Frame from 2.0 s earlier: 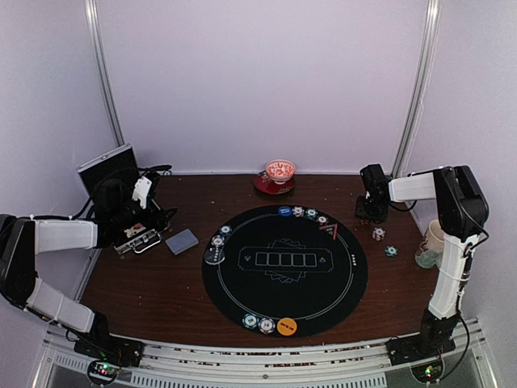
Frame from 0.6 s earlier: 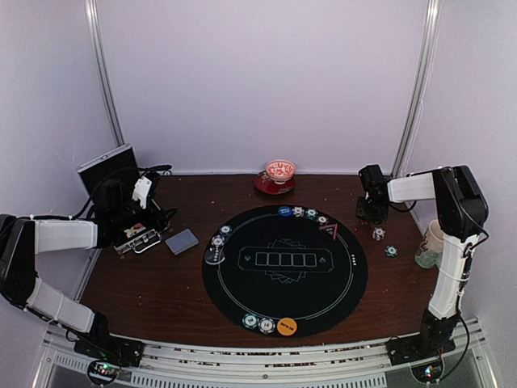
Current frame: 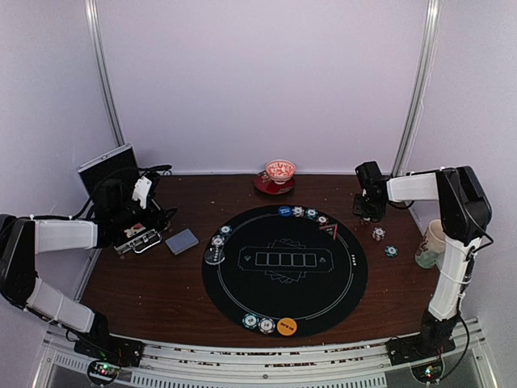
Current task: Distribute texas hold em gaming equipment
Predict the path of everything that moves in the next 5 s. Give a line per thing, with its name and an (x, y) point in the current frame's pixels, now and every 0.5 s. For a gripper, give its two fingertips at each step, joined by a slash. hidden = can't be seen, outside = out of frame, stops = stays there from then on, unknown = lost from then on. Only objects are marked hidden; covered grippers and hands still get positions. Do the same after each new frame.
red and black poker chip: (363, 214) hidden hidden hidden hidden hidden hidden (238, 311) stops
right gripper: (357, 213)/(368, 217) (314, 237)/(323, 242) (271, 260)/(279, 267) (242, 286)/(251, 294) (231, 304)/(241, 311) (232, 305)/(244, 313) (232, 298)/(248, 308) (243, 281)/(258, 292) (304, 212)/(308, 227) (331, 210)/(342, 222) (354, 209)/(371, 219)

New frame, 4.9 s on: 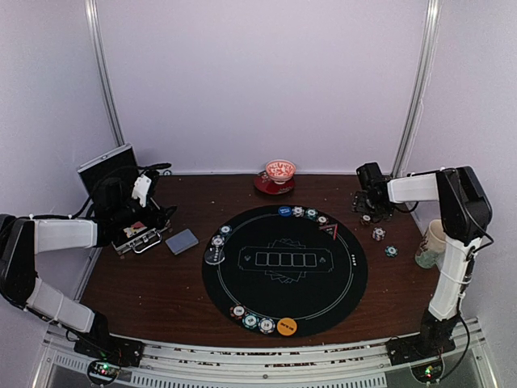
right gripper: (354, 209)/(371, 218) (354, 213)/(371, 221) (355, 217)/(371, 224) (356, 217)/(370, 224) (357, 217)/(368, 222) (345, 213)/(356, 217) (299, 209)/(306, 215) (256, 215)/(263, 222) (232, 219)/(239, 227) (229, 220)/(237, 228) (228, 220)/(236, 229)

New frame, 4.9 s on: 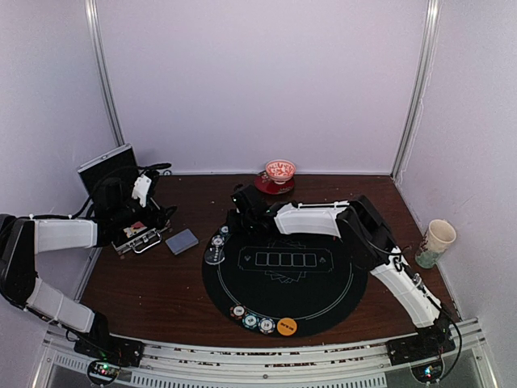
left gripper: (177, 208)/(169, 226) (177, 208)/(169, 226) (177, 208)/(169, 226) (177, 208)/(169, 226) (177, 208)/(169, 226) (178, 213)/(167, 228) (178, 242)/(165, 251) (183, 241)/(168, 251) (187, 244)/(174, 254) stops
right gripper: (229, 220)/(237, 228) (225, 219)/(233, 231) (224, 211)/(231, 227) (248, 190)/(250, 206) (298, 207)/(299, 226) (321, 226)/(323, 246) stops

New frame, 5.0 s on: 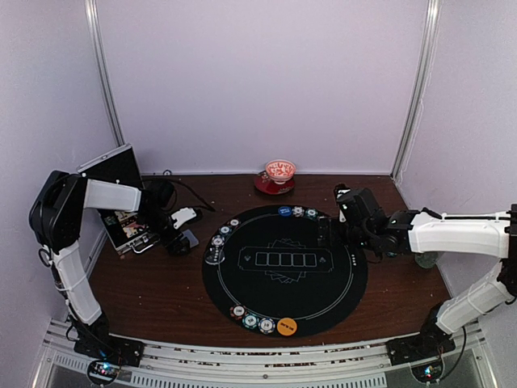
blue-backed deck of cards: (183, 242) (183, 243) (183, 243) (183, 242) (184, 241) (185, 243) (186, 246) (188, 254) (191, 259) stops
left gripper: (189, 247)/(175, 255) (187, 249)/(175, 255) (187, 249)/(175, 254) (186, 248)/(175, 253) (186, 248)/(175, 254) (186, 250)/(175, 256) (187, 255)/(176, 260) (188, 263)/(177, 267) (191, 268)/(179, 271) (193, 271)/(181, 274) (195, 274)/(184, 275)
right gripper: (320, 225)/(321, 246) (320, 225)/(321, 246) (316, 224)/(317, 244) (265, 222)/(268, 238) (226, 225)/(231, 236) (206, 233)/(212, 242) (192, 240)/(200, 248) (188, 247)/(199, 255) (188, 251)/(199, 259) (192, 254)/(200, 260) (193, 253)/(200, 259)

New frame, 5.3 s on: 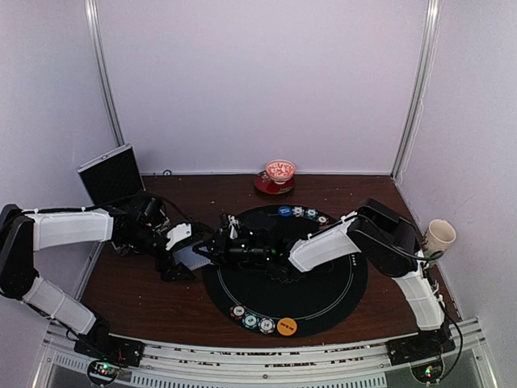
blue-backed deck of cards: (192, 257) (191, 254) (192, 253) (193, 253) (195, 255) (195, 256) (195, 259) (196, 265) (197, 278) (196, 291) (197, 291)
right gripper: (192, 248)/(200, 255) (192, 245)/(199, 253) (193, 246)/(200, 254) (194, 247)/(201, 254) (195, 249)/(202, 256) (193, 250)/(201, 258) (191, 254)/(199, 260) (197, 258)/(203, 264) (201, 258)/(208, 265) (199, 258)/(206, 265) (209, 263)/(215, 270)

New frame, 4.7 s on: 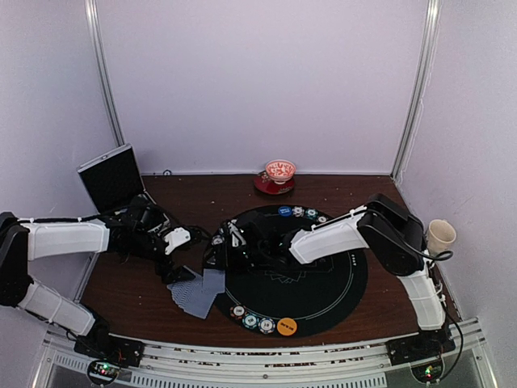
blue-backed deck of cards: (196, 291) (197, 291) (197, 291) (197, 291) (192, 288) (188, 285) (185, 284) (182, 284) stops
left gripper: (195, 277)/(186, 280) (193, 282)/(181, 286) (192, 284)/(179, 288) (190, 284)/(177, 288) (187, 281)/(174, 286) (185, 279)/(172, 284) (184, 277)/(171, 282) stops
right gripper: (202, 259)/(208, 267) (214, 265)/(220, 273) (216, 273)/(222, 280) (213, 276)/(219, 283) (211, 276)/(217, 283) (208, 277)/(214, 285) (203, 279)/(209, 286) (198, 280)/(205, 287) (195, 280)/(202, 288) (193, 283)/(200, 291) (192, 285)/(199, 295)

